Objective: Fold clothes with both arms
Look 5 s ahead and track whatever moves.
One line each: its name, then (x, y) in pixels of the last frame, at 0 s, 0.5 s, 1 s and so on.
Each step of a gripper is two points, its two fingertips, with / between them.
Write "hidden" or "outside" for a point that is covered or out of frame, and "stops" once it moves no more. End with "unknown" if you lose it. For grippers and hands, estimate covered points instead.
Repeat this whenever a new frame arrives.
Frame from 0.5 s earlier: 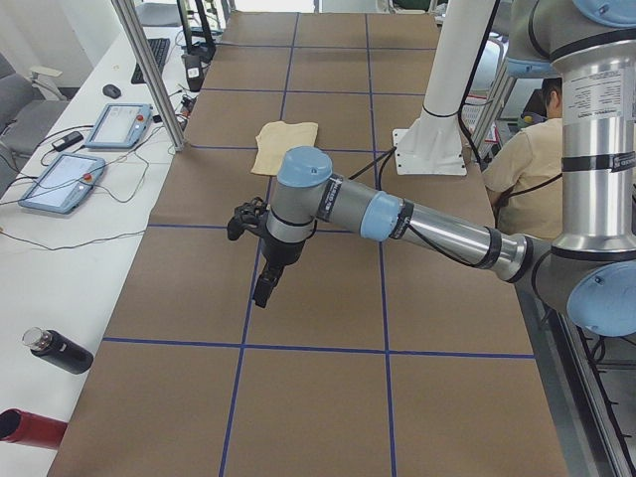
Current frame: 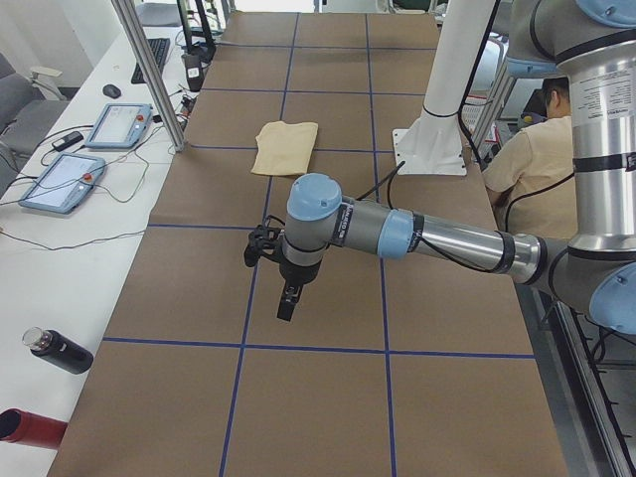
robot's left gripper: (284, 317)/(296, 285) (293, 322)/(304, 289) (300, 327)/(309, 293) (313, 351)/(319, 315) (313, 346)/(318, 310) stops
robot's right gripper: (326, 5)/outside (331, 12)/(331, 3) (336, 15)/(335, 6) (334, 17)/(333, 8) stops

